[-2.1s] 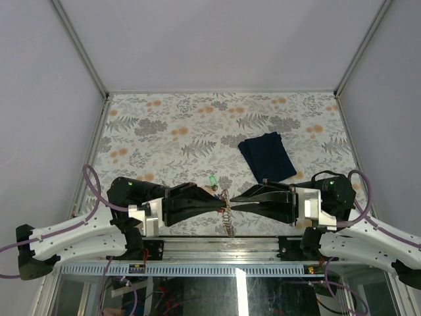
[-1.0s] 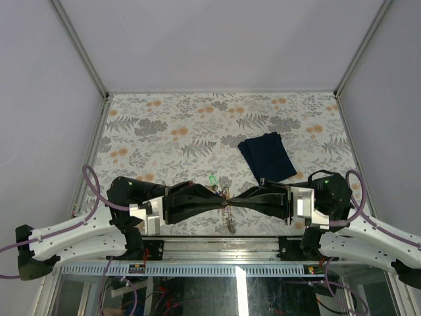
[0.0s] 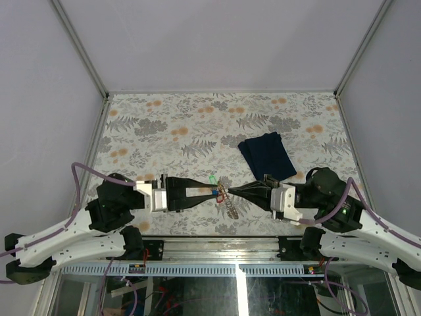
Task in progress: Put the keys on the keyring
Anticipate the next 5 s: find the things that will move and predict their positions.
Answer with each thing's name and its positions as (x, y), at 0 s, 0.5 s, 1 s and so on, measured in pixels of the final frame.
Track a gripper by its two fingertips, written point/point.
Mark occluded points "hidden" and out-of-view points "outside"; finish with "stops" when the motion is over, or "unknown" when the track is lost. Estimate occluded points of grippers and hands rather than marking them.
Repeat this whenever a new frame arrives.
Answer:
large metal keyring with clips: (228, 200) (228, 200) (228, 199) (227, 197) (226, 202) (225, 204) (224, 204) (223, 204) (233, 201) (238, 199) (238, 199)
key with red tag: (220, 198) (220, 197) (220, 196) (220, 195) (219, 199) (218, 201) (217, 201) (217, 200) (228, 196) (233, 194) (235, 194)
key with blue tag: (215, 192) hidden hidden hidden hidden hidden hidden (212, 194) (225, 191) (231, 189) (233, 188)
robot's left gripper: (221, 189)/(221, 195) (225, 187)/(225, 193) (227, 188)/(228, 194) (228, 189)/(228, 189) (225, 196)/(225, 196) (226, 197)/(226, 197) (226, 198)/(226, 198) (225, 192)/(225, 199) (213, 187)/(215, 197) (203, 182)/(213, 188) (199, 177)/(213, 177)
robot's right gripper: (227, 190)/(227, 190) (226, 186)/(226, 186) (227, 185)/(227, 185) (228, 187)/(228, 186) (230, 196)/(231, 186) (225, 200)/(225, 192) (223, 198)/(223, 194) (224, 195)/(224, 195) (234, 190)/(234, 190) (237, 190)/(237, 190) (238, 189)/(238, 189)

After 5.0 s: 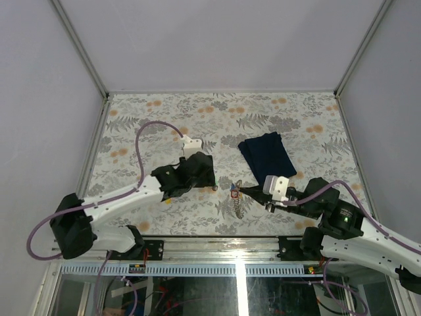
large metal keyring with clips: (238, 199) (241, 197) (242, 196) (243, 196) (241, 197) (241, 197) (237, 203) (231, 211) (229, 214) stops
key with green tag: (213, 182) hidden hidden hidden hidden hidden hidden (220, 179) (220, 184) (219, 191) (218, 197)
key with red tag: (235, 194) (238, 190) (239, 190) (239, 190) (238, 191) (238, 191) (232, 198) (224, 208) (221, 210) stops
key with blue tag: (234, 188) (237, 186) (237, 185) (238, 184) (237, 185) (236, 187) (230, 193) (220, 202) (217, 205) stops
robot's left gripper: (200, 178)/(214, 177) (213, 183)/(223, 181) (216, 182)/(223, 181) (215, 183)/(221, 182) (215, 184)/(218, 183) (214, 181)/(214, 181) (206, 166)/(206, 166) (218, 172)/(218, 172) (221, 188)/(221, 188) (219, 200)/(219, 200) (220, 202)/(220, 202)
robot's right gripper: (238, 189)/(238, 189) (242, 185)/(242, 185) (243, 186)/(243, 186) (242, 186)/(242, 186) (242, 186)/(242, 186) (241, 187)/(241, 187) (243, 187)/(243, 187) (231, 200)/(231, 200) (232, 208)/(232, 208) (230, 208)/(230, 208) (226, 203)/(226, 203)

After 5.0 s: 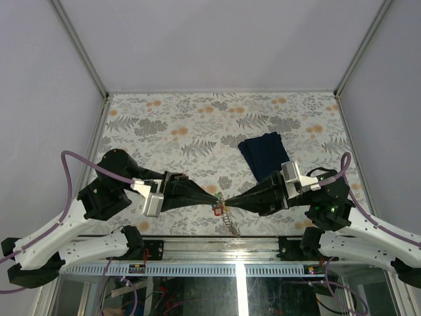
large metal keyring with clips: (228, 215) (229, 212) (229, 208) (230, 202) (231, 195) (235, 192) (236, 191) (237, 190) (237, 189) (234, 189) (229, 195)
key with green tag: (218, 197) (217, 196) (216, 195) (218, 189) (220, 182) (223, 179) (228, 180) hidden (230, 186) hidden hidden
key with red tag: (218, 211) (218, 209) (219, 206) (222, 199) (225, 192) (227, 189) (231, 188) (230, 188) hidden (228, 186) (224, 189)
robot's left gripper: (220, 202)/(220, 202) (220, 202)/(220, 202) (220, 203)/(220, 203) (221, 196)/(219, 206) (223, 175)/(223, 188) (228, 173)/(229, 185) (235, 175)/(235, 184) (236, 178)/(236, 182) (236, 177)/(236, 177) (236, 177)/(236, 177) (229, 184)/(229, 184)
robot's right gripper: (226, 202)/(226, 202) (225, 198)/(225, 198) (228, 194)/(228, 194) (231, 187)/(231, 187) (234, 182)/(234, 182) (236, 178)/(236, 178) (238, 177)/(238, 177) (237, 176)/(237, 176) (238, 176)/(238, 176) (242, 183)/(244, 175) (232, 186)/(234, 176)

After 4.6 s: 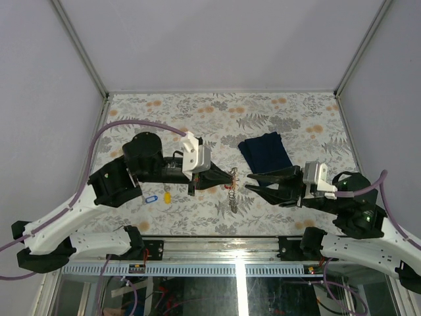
large metal keyring with clips: (233, 190) (228, 196) (225, 197) (224, 198) (225, 200) (226, 202) (227, 204) (229, 205) (230, 206) (232, 205) (235, 204)
key with green tag: hidden hidden hidden (220, 187) (221, 188) (222, 190) (224, 192) (226, 193) hidden hidden hidden
key with red tag: (228, 186) (223, 190) (221, 191) (221, 192) (224, 193) (224, 197) (225, 198) (228, 198) (233, 198) (234, 194) (235, 190)
robot's left gripper: (234, 179)/(234, 179) (227, 186)/(227, 186) (226, 187)/(226, 187) (223, 185)/(223, 189) (220, 183)/(219, 194) (226, 187)/(224, 198) (228, 189)/(226, 197) (227, 193)/(227, 193) (228, 190)/(228, 190) (228, 189)/(228, 189) (231, 188)/(231, 188)
robot's right gripper: (243, 184)/(245, 175) (229, 187)/(231, 178) (224, 187)/(225, 183) (223, 186)/(223, 186) (226, 188)/(226, 188) (226, 192)/(226, 192) (228, 194)/(228, 194) (229, 193)/(229, 193) (231, 190)/(231, 190) (233, 186)/(233, 186) (232, 181)/(232, 181)

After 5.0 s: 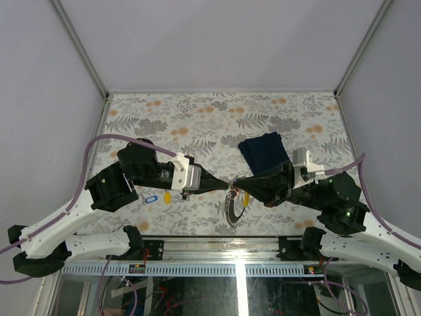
large metal keyring with clips: (235, 204) (238, 201) (241, 198) (242, 197) (242, 197) (241, 197) (238, 197) (228, 197) (218, 197) (218, 199) (218, 201)
robot's left gripper: (231, 188)/(231, 188) (226, 183)/(225, 192) (232, 177)/(232, 188) (236, 178)/(235, 188) (239, 180)/(238, 187) (239, 183)/(239, 186) (240, 185)/(240, 185) (234, 183)/(234, 183) (219, 187)/(219, 187) (217, 190)/(217, 190) (217, 191)/(217, 191)
robot's right gripper: (232, 180)/(232, 180) (237, 180)/(237, 180) (239, 185)/(239, 185) (239, 185)/(239, 185) (239, 183)/(239, 183) (238, 183)/(238, 183) (238, 185)/(238, 183) (247, 186)/(248, 176) (233, 192)/(235, 184) (219, 193)/(221, 185) (217, 190)/(218, 187)

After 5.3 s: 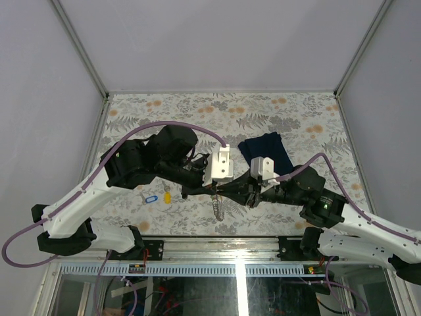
large metal keyring with clips: (218, 199) (221, 200) (223, 202) (226, 204) (228, 204) (228, 205) (228, 206) (228, 207) (229, 207) (232, 208) (235, 208)
key with red tag: hidden hidden (221, 199) (224, 198) (227, 199) (229, 200) (229, 200) (229, 201) (230, 201) (231, 200) (233, 200)
robot's left gripper: (218, 192)/(218, 192) (218, 189)/(218, 191) (218, 187)/(217, 198) (224, 186)/(223, 195) (225, 190)/(225, 193) (226, 192)/(226, 192) (226, 190)/(226, 193) (224, 183)/(223, 196) (230, 187)/(228, 200) (232, 194)/(230, 203) (232, 200)/(232, 200)
robot's right gripper: (216, 191)/(217, 187) (218, 189)/(218, 189) (223, 191)/(223, 191) (224, 193)/(224, 193) (227, 192)/(227, 192) (228, 191)/(228, 191) (232, 188)/(232, 188) (228, 192)/(228, 192) (229, 197)/(229, 197) (231, 197)/(231, 197) (234, 195)/(234, 195)

